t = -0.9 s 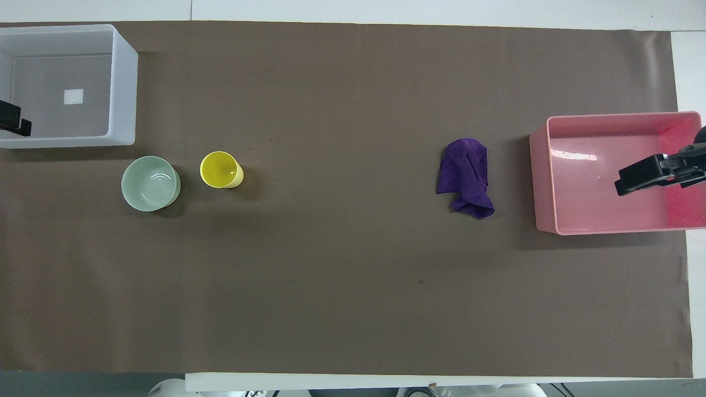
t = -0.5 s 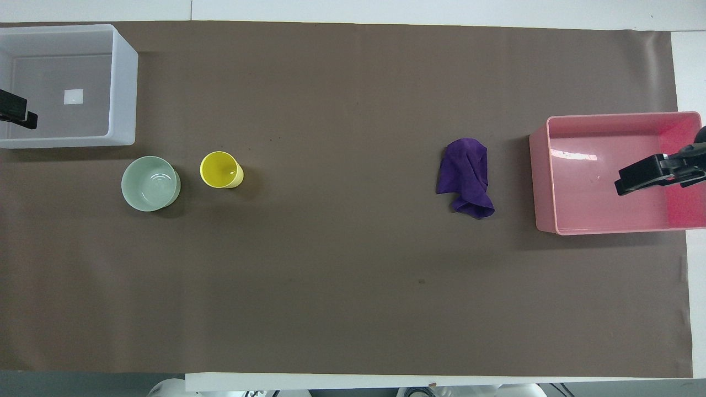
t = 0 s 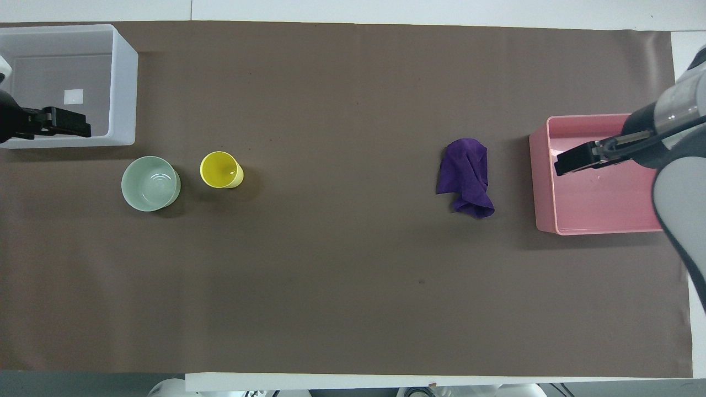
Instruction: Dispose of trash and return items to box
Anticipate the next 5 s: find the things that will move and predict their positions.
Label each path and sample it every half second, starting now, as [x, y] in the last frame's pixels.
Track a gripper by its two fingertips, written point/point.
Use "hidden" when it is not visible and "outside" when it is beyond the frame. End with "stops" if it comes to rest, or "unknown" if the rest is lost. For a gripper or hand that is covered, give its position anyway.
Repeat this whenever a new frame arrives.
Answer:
pale green bowl: [151, 183] [151, 183] [155, 183] [107, 125] [75, 77] [85, 65] [83, 76] stops
purple cloth: [466, 178] [466, 178] [466, 178] [483, 173] [523, 169] [615, 174] [621, 185] [593, 186] [584, 189] stops
robot's left gripper: [87, 131]/[34, 134] [144, 170]/[104, 176] [146, 176]/[130, 179] [88, 147]/[86, 147] [44, 74]/[43, 74] [65, 74]/[64, 74] [60, 88]/[59, 88] [68, 80]/[41, 91] [118, 108]/[75, 124] [230, 165]/[191, 176] [220, 173]/[195, 181]
robot's right gripper: [608, 158]/[557, 169] [501, 152]/[460, 165] [482, 167]/[447, 177] [471, 171]/[461, 173] [516, 163]/[512, 164] [627, 169]/[622, 170] [619, 182]/[615, 182] [607, 180]/[591, 183] [627, 163]/[584, 169] [610, 156]/[562, 162] [655, 166]/[599, 174]

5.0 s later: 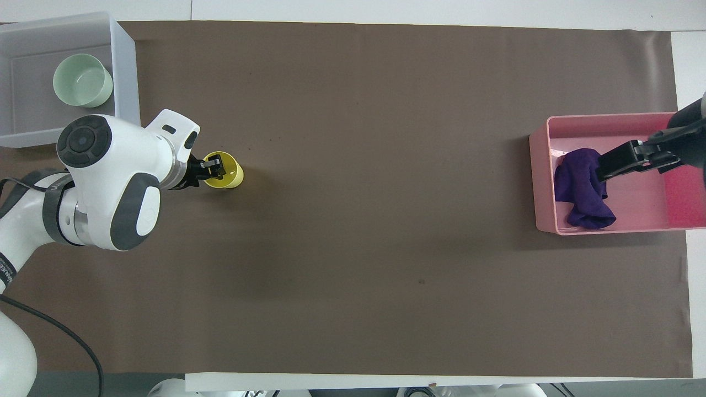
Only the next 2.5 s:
yellow cup: [222, 170] [211, 145] [104, 96] [62, 67] [74, 77] [74, 75]
robot's left gripper: [219, 173]/[196, 181] [190, 147]/[189, 147] [46, 77]/[45, 78] [42, 75]/[41, 75] [57, 64]/[39, 74] [57, 110]/[6, 129]
robot's right gripper: [658, 167]/[602, 175] [681, 177]/[621, 185] [682, 176]/[622, 184] [672, 176]/[612, 184] [675, 176]/[615, 182] [668, 179]/[610, 185]

